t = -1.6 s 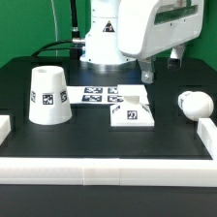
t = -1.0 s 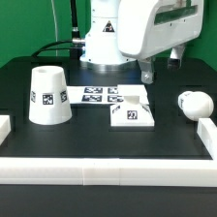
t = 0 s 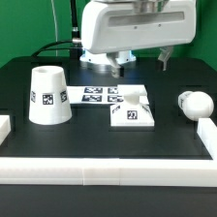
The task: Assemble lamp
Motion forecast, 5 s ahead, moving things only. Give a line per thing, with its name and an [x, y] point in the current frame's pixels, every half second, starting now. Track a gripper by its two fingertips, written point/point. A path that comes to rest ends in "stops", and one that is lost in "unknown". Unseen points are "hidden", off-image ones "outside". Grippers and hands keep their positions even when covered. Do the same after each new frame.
white square lamp base: [132, 107] [132, 107] [132, 107] [132, 107] [132, 108] [132, 108] [138, 114] [151, 127] [159, 131] [172, 139] [184, 145]
gripper: [123, 76]/[156, 71] [115, 75]/[154, 74] [114, 79]/[152, 78] [112, 92]/[148, 90] [116, 95]/[146, 94] [118, 95]/[144, 94] [123, 97]/[151, 95] [136, 113]/[167, 110] [139, 116]/[171, 112] [152, 129]/[186, 125] [170, 132]/[205, 128]

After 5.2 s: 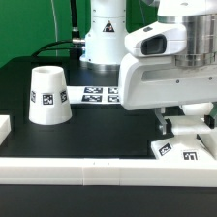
white light bulb: [196, 105] [196, 105] [196, 105] [196, 105] [196, 105] [196, 105] [196, 105] [196, 105] [191, 105] stops
gripper: [170, 132]/[205, 128] [164, 129]/[207, 124] [166, 106]/[208, 103] [187, 102]/outside [178, 104]/outside [175, 103]/[213, 101] [181, 96]/outside [180, 96]/[215, 95] [178, 108]/[213, 107] [174, 114]/[207, 113] [176, 113]/[205, 113]

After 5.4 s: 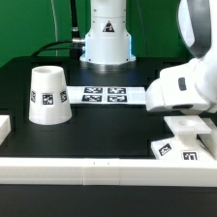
white light bulb: [191, 101] [189, 73] [194, 78] [192, 63] [191, 64] [192, 66] [194, 75] [195, 83] [195, 87] [193, 90] [193, 93]
gripper: [177, 110]/[204, 108] [173, 83]/[204, 77] [177, 89]/[209, 83] [176, 71]/[211, 63] [174, 68]/[211, 62] [172, 65]/[211, 61] [179, 71]/outside [179, 79]/outside [179, 86]/[215, 81] [180, 89]/outside [176, 89]/outside

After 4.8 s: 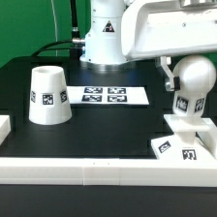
white light bulb: [193, 92] [193, 93] [193, 93] [193, 93] [193, 93] [193, 93] [193, 93] [195, 94] [197, 93] [198, 92] [197, 94]
gripper: [179, 89]/outside [175, 89]/outside [173, 73]/outside [174, 72]/outside [173, 77]/[215, 68] [172, 84]/[213, 76] [177, 84]/[210, 77] [177, 83]/[211, 78] [177, 80]/outside [182, 77]/outside [180, 79]/[213, 86]

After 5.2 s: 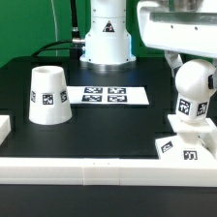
gripper: [182, 79]/[212, 87] [179, 78]/[215, 87] [171, 79]/outside [173, 81]/outside [185, 83]/outside [190, 86]/[215, 75] [199, 89]/[204, 76] [200, 92]/[189, 78] [197, 94]/[185, 80] [194, 93]/[186, 81] [183, 93]/[195, 82]

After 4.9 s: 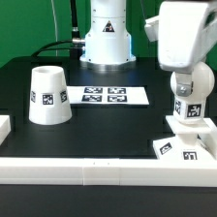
white square lamp base: [188, 144] [189, 144] [189, 144] [189, 146] [190, 147] stops
white light bulb: [192, 95] [192, 95] [192, 95] [191, 96] [191, 97] [192, 98] stops
gripper: [186, 93]/[193, 82] [177, 91]/[202, 83] [172, 90]/[207, 85] [168, 87]/[209, 88] [172, 86]/[211, 91] [178, 85]/[208, 93] [189, 84]/[205, 96] [197, 82]/[213, 97] [186, 83]/outside [173, 83]/outside [170, 86]/outside

